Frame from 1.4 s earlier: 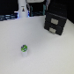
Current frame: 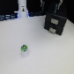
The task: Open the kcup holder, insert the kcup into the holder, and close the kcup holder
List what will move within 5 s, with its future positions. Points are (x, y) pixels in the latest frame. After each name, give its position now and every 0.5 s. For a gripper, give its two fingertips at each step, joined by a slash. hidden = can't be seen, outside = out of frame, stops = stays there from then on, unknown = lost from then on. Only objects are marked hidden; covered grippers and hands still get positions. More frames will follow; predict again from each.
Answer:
black k-cup holder drawer with silver handle: (56, 20) (56, 20) (56, 20) (56, 20) (56, 20) (56, 20) (56, 20) (55, 21) (55, 23) (54, 25) (54, 27)
robot gripper: (43, 11)/(55, 13) (46, 13)/(58, 16) (49, 14)/(60, 18) (51, 17)/(61, 20) (50, 20)/(61, 23) (50, 21)/(60, 24) (51, 21)/(58, 23) (50, 24)/(58, 26) (49, 27)/(58, 30) (48, 30)/(57, 33) (47, 34)/(56, 37)

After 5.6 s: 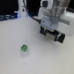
white k-cup with green lid: (24, 51) (24, 51) (24, 51) (24, 51) (24, 51) (24, 51) (24, 51) (24, 51) (24, 51) (29, 43) (34, 35)
robot gripper: (46, 36)/(55, 40) (43, 35)/(55, 43) (39, 35)/(47, 46) (35, 35)/(40, 48) (31, 37)/(34, 50) (28, 40)/(29, 52) (24, 46)/(23, 58) (23, 49)/(21, 62) (23, 50)/(22, 55) (27, 41)/(28, 47) (31, 33)/(34, 40)

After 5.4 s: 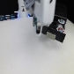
white k-cup with green lid: (38, 29) (47, 16) (55, 12) (58, 14) (59, 14) (58, 16) (57, 18) (57, 19) (55, 18) (54, 22) (54, 24)
robot gripper: (34, 26)/(38, 33) (43, 15)/(49, 19) (50, 12)/(58, 15) (54, 13)/(62, 15) (55, 13)/(62, 16) (55, 15)/(62, 18) (54, 17)/(61, 20) (53, 18)/(60, 21) (51, 17)/(58, 20) (51, 22)/(58, 24) (51, 22)/(58, 25)

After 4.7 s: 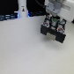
black k-cup holder drawer with silver handle: (54, 28) (54, 28) (54, 28) (54, 28) (54, 28) (54, 28) (54, 28) (54, 28) (54, 27) (54, 26) (55, 24)
robot gripper: (51, 23)/(57, 26) (50, 21)/(59, 24) (50, 19)/(60, 22) (50, 17)/(62, 20) (49, 17)/(63, 21) (50, 22)/(65, 27) (51, 30)/(67, 37) (50, 37)/(64, 42) (50, 38)/(62, 40) (50, 38)/(61, 37) (50, 33)/(60, 31)

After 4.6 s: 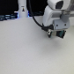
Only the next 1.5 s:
black k-cup holder drawer with silver handle: (54, 26) (55, 23) (55, 21) (56, 20)
robot gripper: (50, 37)/(61, 36) (50, 32)/(60, 30) (51, 27)/(59, 25) (53, 25)/(60, 22)

